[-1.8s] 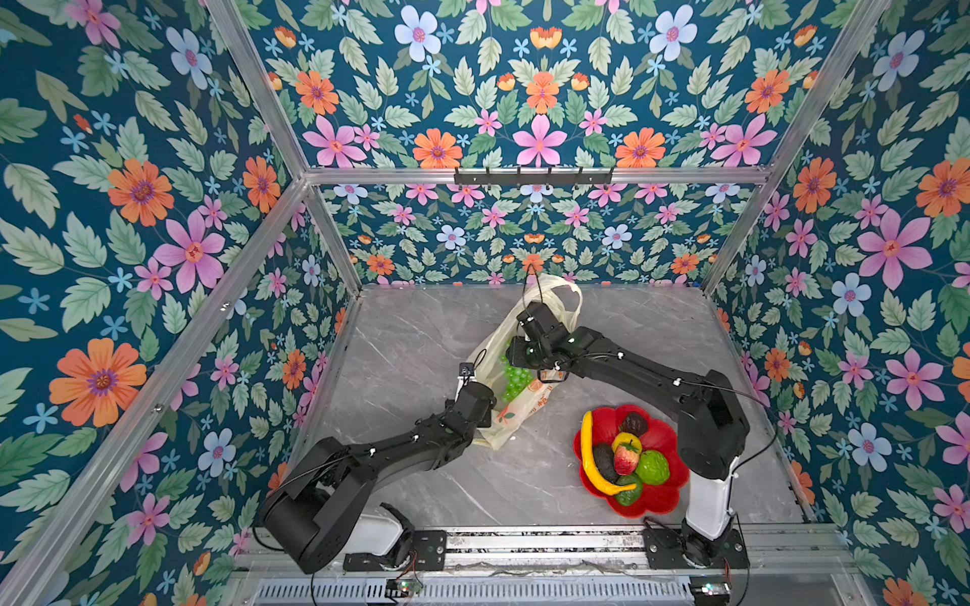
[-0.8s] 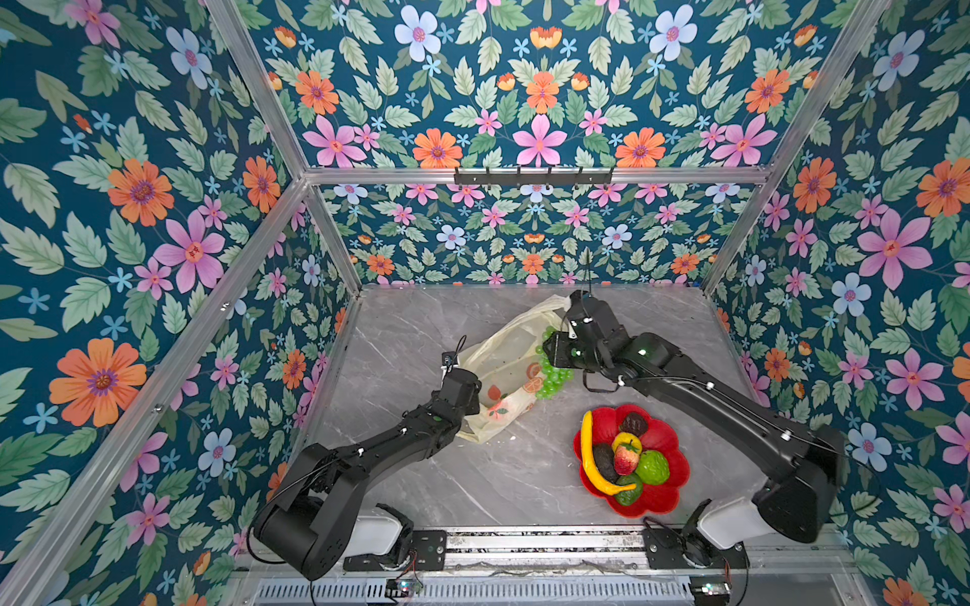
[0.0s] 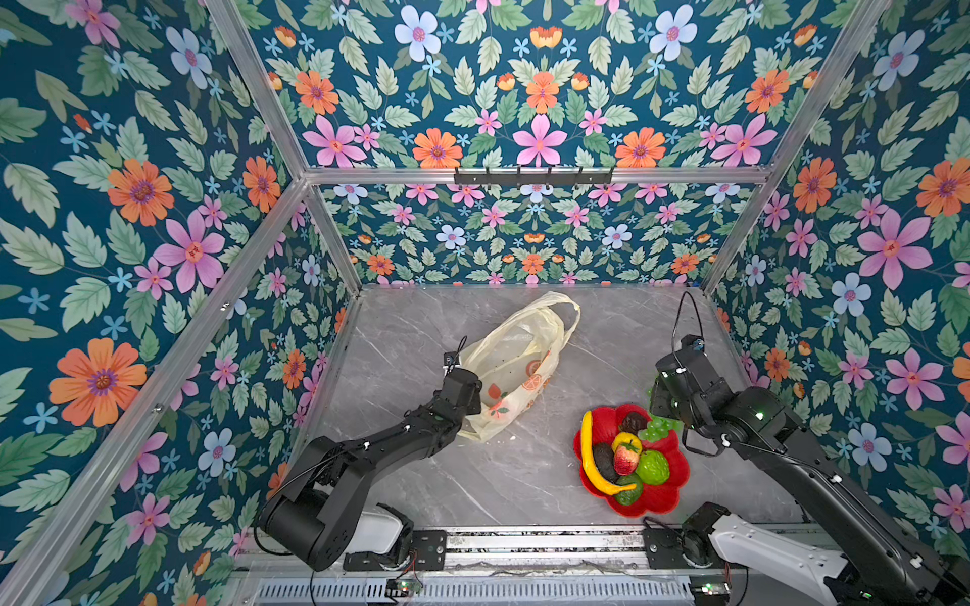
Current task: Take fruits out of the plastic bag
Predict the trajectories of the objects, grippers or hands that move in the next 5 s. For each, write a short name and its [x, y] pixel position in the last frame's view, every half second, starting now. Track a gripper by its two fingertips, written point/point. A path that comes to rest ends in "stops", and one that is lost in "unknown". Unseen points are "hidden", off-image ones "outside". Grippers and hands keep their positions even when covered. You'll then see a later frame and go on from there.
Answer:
green grape bunch: [661, 420] [669, 447] [663, 464] stops
pale yellow plastic bag: [514, 367] [514, 367] [514, 367] [514, 367] [514, 367] [514, 367] [514, 367] [514, 366] [520, 362] [546, 336] [558, 311]
robot's left gripper: [464, 389]/[464, 389] [464, 389]/[465, 389] [464, 389]/[465, 389] [464, 388]/[464, 388] [464, 388]/[464, 388] [464, 388]/[464, 388] [464, 388]/[464, 388] [464, 388]/[464, 388] [468, 385]/[468, 385] [499, 338]/[499, 338] [514, 305]/[515, 305]
robot's right gripper: [654, 389]/[672, 392] [665, 414]/[684, 419] [659, 440]/[677, 447] [657, 436]/[675, 442] [655, 438]/[677, 445] [648, 432]/[679, 440] [652, 436]/[681, 445] [645, 431]/[676, 441] [650, 415]/[681, 427] [645, 397]/[673, 410] [638, 401]/[665, 415]

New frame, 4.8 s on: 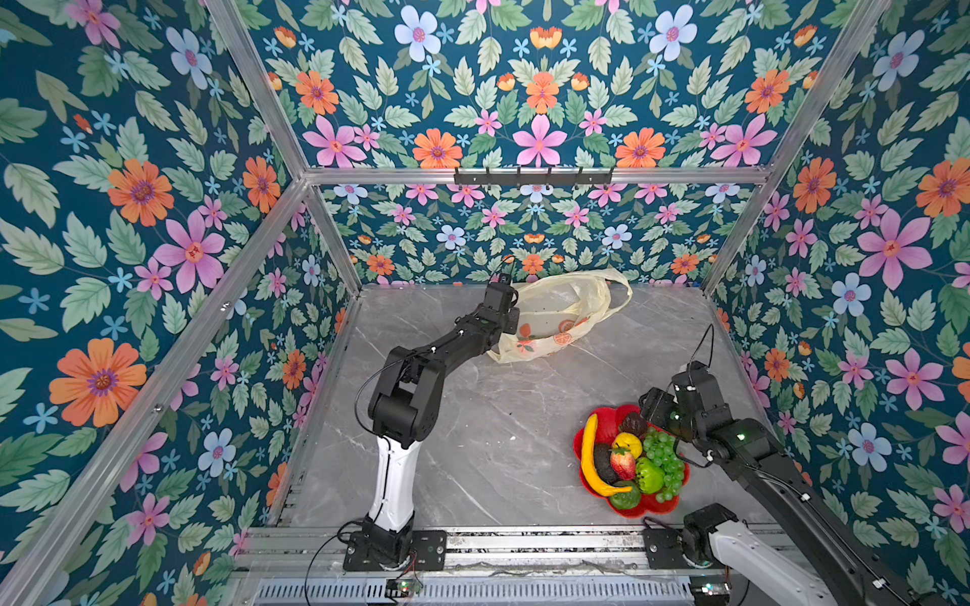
green grape bunch: [662, 462] [662, 462] [662, 462] [662, 462] [662, 462] [662, 462] [662, 462] [659, 462] [626, 431] [595, 401] [582, 388]
red scalloped bowl: [630, 459] [630, 459] [630, 459] [630, 459] [630, 459] [630, 459] [630, 459] [627, 458] [595, 430] [566, 404] [553, 394]
yellow banana: [591, 465] [591, 465] [591, 465] [591, 465] [591, 465] [591, 465] [591, 465] [587, 464] [558, 437] [532, 414] [520, 405]
red strawberry: [621, 462] [621, 462] [621, 462] [621, 462] [621, 462] [621, 462] [621, 462] [618, 462] [588, 435] [559, 408] [547, 397]
round light green fruit: [649, 476] [649, 476] [649, 476] [649, 476] [649, 476] [649, 476] [649, 476] [644, 476] [612, 445] [584, 415] [571, 403]
robot's left gripper: [506, 312]/[506, 312] [501, 297]/[520, 303] [507, 326]/[537, 335] [547, 408]/[573, 425] [564, 429]/[582, 441] [573, 436]/[582, 442] [577, 439]/[580, 441] [576, 433]/[577, 434] [549, 416]/[551, 416] [513, 391]/[515, 391] [496, 388]/[509, 390]

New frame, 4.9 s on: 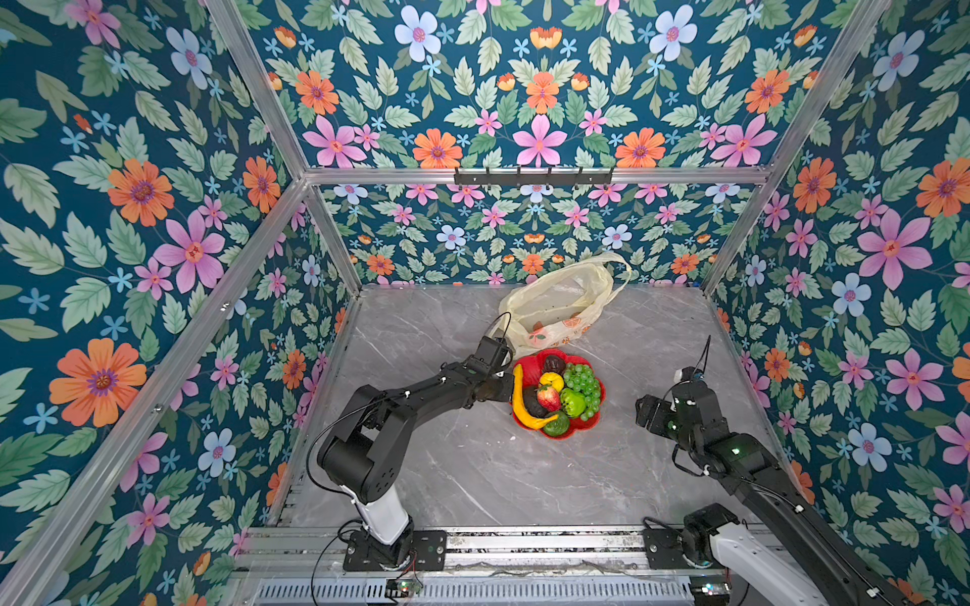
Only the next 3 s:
robot's left gripper: [503, 388]/[508, 388] [474, 386]/[500, 387] [402, 376]/[441, 365] [370, 385]/[408, 375] [373, 373]/[413, 365] stops
robot's right gripper: [637, 403]/[670, 415] [642, 395]/[677, 406] [680, 385]/[719, 407] [671, 381]/[710, 394] [645, 372]/[683, 376] stops

